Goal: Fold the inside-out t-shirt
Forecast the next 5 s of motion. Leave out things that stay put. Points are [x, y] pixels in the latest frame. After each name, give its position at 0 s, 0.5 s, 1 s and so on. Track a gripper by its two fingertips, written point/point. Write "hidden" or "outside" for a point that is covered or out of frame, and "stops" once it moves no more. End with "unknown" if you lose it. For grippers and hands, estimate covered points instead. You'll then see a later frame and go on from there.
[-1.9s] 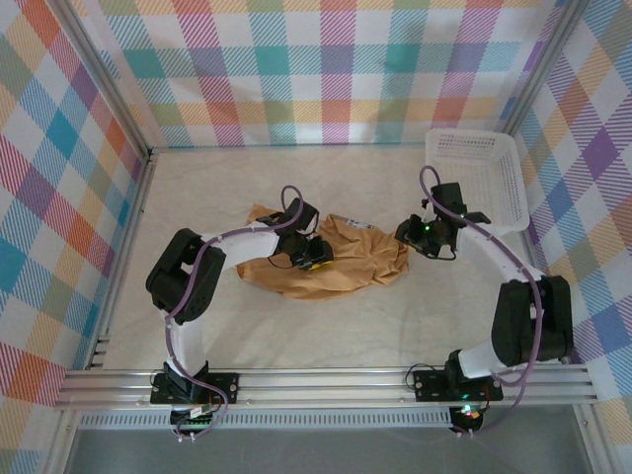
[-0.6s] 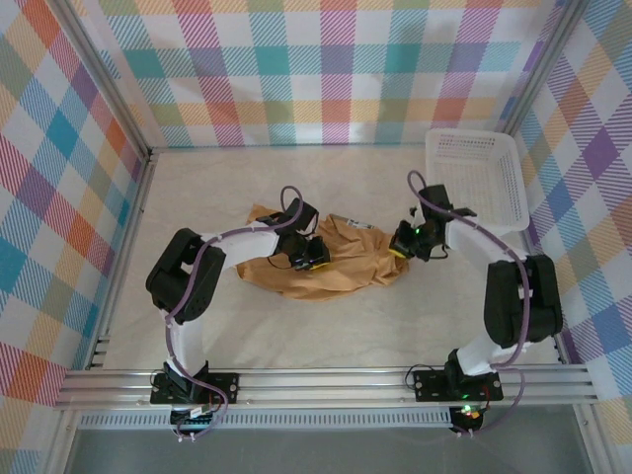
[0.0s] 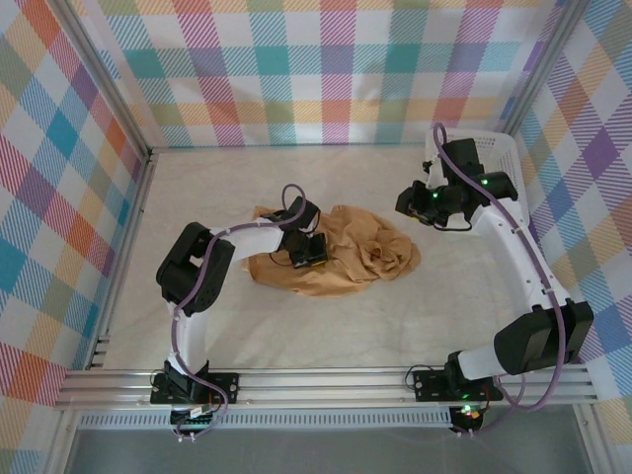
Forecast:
tan t-shirt: [328, 251] [328, 251] [325, 249] [320, 246] [315, 244] [314, 244] [314, 244] [314, 244] [314, 244] [312, 244] [308, 245]
robot's left gripper: [322, 260]/[322, 260] [322, 260]/[322, 260] [321, 260]/[321, 260] [320, 261]/[320, 261] [302, 254]/[302, 253] stops
robot's right gripper: [398, 209]/[405, 212] [377, 245]/[385, 248] [380, 251]/[389, 251] [386, 243]/[386, 243] [404, 206]/[404, 206] [388, 231]/[392, 231] [387, 226]/[392, 226] [370, 249]/[381, 253] [369, 252]/[386, 257] [365, 255]/[365, 255] [375, 216]/[375, 216]

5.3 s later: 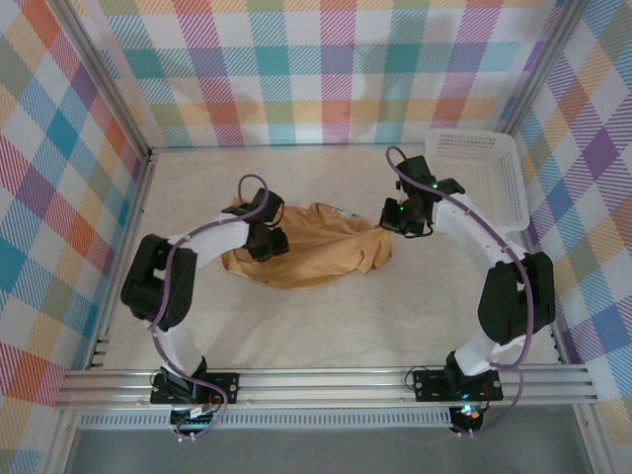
tan t-shirt: [306, 245] [314, 244] [314, 244] [314, 244] [314, 244] [312, 234] [303, 207] [291, 192] [315, 237] [312, 261] [311, 260]
robot's left gripper: [274, 254]/[281, 251] [221, 271]/[230, 265] [234, 257]/[242, 251] [226, 254]/[236, 247] [236, 247]/[245, 240] [236, 230]/[236, 230] [193, 156]/[194, 156] [131, 142]/[132, 142] [213, 195]/[235, 185] [203, 265]/[223, 254] [211, 284]/[223, 278]
robot's right gripper: [388, 226]/[388, 226] [400, 219]/[400, 219] [397, 217]/[397, 217] [396, 217]/[396, 217] [396, 218]/[396, 218] [396, 214]/[396, 214] [408, 148]/[408, 148] [443, 128]/[443, 128] [375, 156]/[389, 160] [374, 245]/[392, 249] [363, 296]/[383, 301]

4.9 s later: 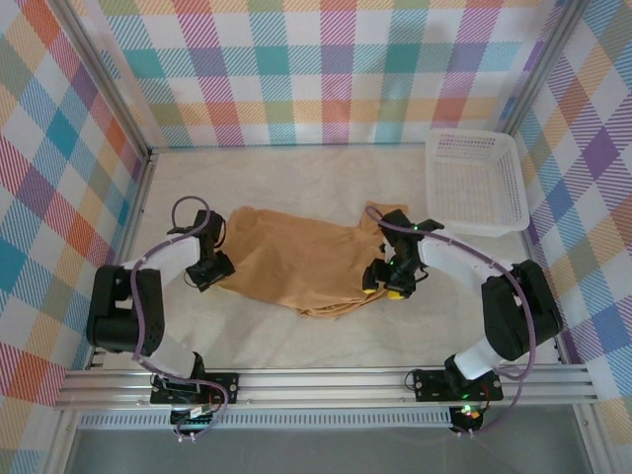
tan t-shirt: [312, 261] [308, 255] [292, 223] [291, 246] [289, 257] stops
robot's left gripper: [209, 285]/[224, 276] [213, 261]/[213, 261] [158, 188]/[158, 188] [202, 205]/[212, 202] [271, 229]/[289, 224] [310, 262]/[310, 262] [297, 237]/[297, 237] [302, 250]/[302, 250] [302, 248]/[302, 248] [301, 245]/[301, 245] [307, 242]/[307, 242]
robot's right gripper: [368, 291]/[388, 295] [357, 277]/[358, 277] [394, 218]/[394, 218] [393, 199]/[402, 201] [357, 249]/[371, 251] [357, 257]/[357, 257] [384, 250]/[385, 250] [349, 254]/[354, 255] [329, 261]/[343, 263] [341, 254]/[341, 254] [340, 227]/[341, 227]

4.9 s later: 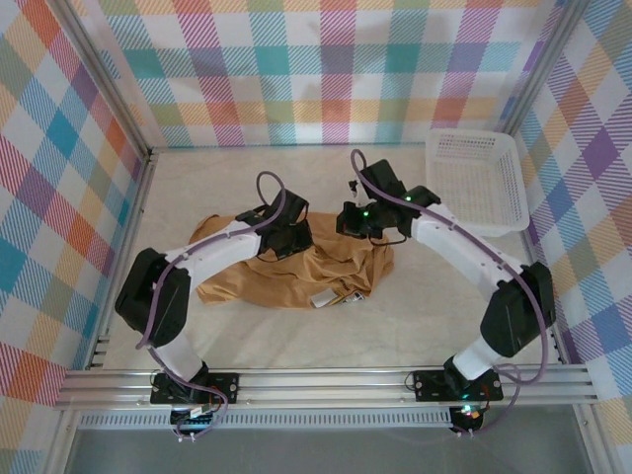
robot's left gripper: [305, 244]/[305, 244] [307, 241]/[307, 241] [304, 237]/[304, 237] [299, 248]/[299, 247] [300, 248]/[300, 248] [298, 241]/[299, 241] [302, 235]/[302, 235] [307, 237]/[308, 237] [307, 238]/[307, 238] [308, 222]/[308, 222] [312, 251]/[312, 251]
robot's right gripper: [339, 229]/[339, 229] [338, 250]/[339, 250] [321, 251]/[338, 255] [336, 236]/[357, 241] [341, 234]/[346, 235] [342, 218]/[342, 218] [347, 204]/[347, 204] [345, 229]/[352, 232] [329, 245]/[336, 248] [346, 229]/[346, 229] [347, 269]/[353, 272]

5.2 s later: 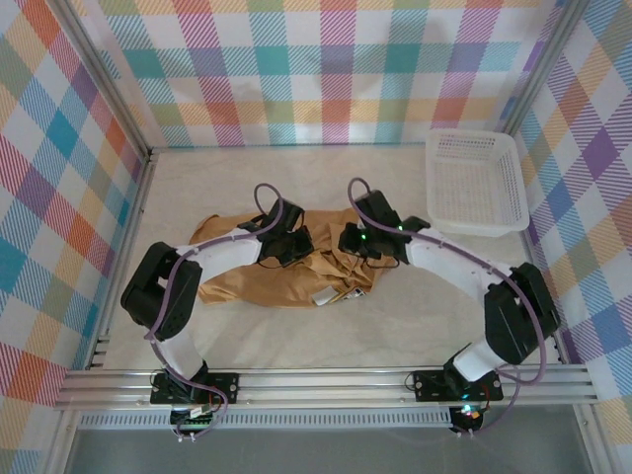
robot's left gripper: [309, 250]/[309, 250] [305, 255]/[305, 255] [304, 258]/[304, 258] [302, 261]/[302, 261] [301, 249]/[301, 249] [300, 250]/[300, 250] [291, 255]/[304, 252] [317, 260]/[331, 258] [319, 261]/[319, 261] [318, 262]/[325, 261] [318, 264]/[318, 264]
robot's right gripper: [342, 245]/[345, 246] [335, 265]/[335, 265] [336, 252]/[347, 254] [323, 263]/[327, 264] [324, 236]/[325, 236] [322, 253]/[323, 254] [350, 239]/[359, 243] [353, 242]/[362, 246] [348, 248]/[359, 254] [347, 251]/[358, 256] [336, 255]/[343, 259]

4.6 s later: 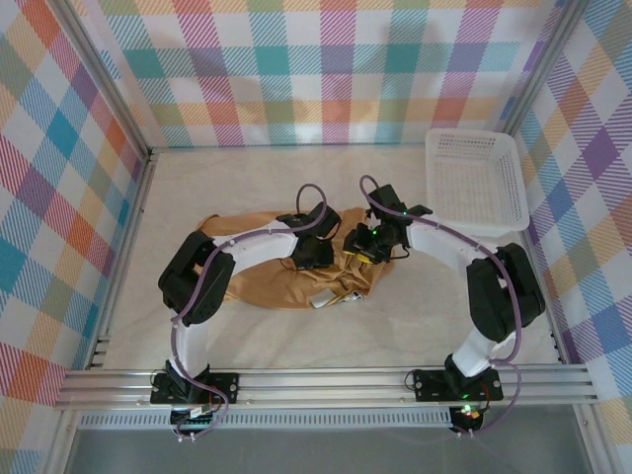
robot's left gripper: [320, 264]/[323, 264] [316, 259]/[316, 259] [297, 245]/[298, 244] [309, 255]/[324, 252] [326, 268]/[326, 268] [312, 265]/[312, 265] [307, 288]/[307, 288] [312, 280]/[312, 280] [310, 279]/[310, 279] [310, 238]/[310, 238] [299, 252]/[307, 249]
robot's right gripper: [346, 251]/[358, 256] [339, 257]/[339, 257] [349, 256]/[350, 256] [355, 255]/[363, 257] [353, 254]/[358, 256] [336, 264]/[343, 268] [333, 258]/[339, 260] [324, 263]/[334, 267] [324, 254]/[324, 254] [342, 213]/[342, 213] [353, 279]/[356, 280]

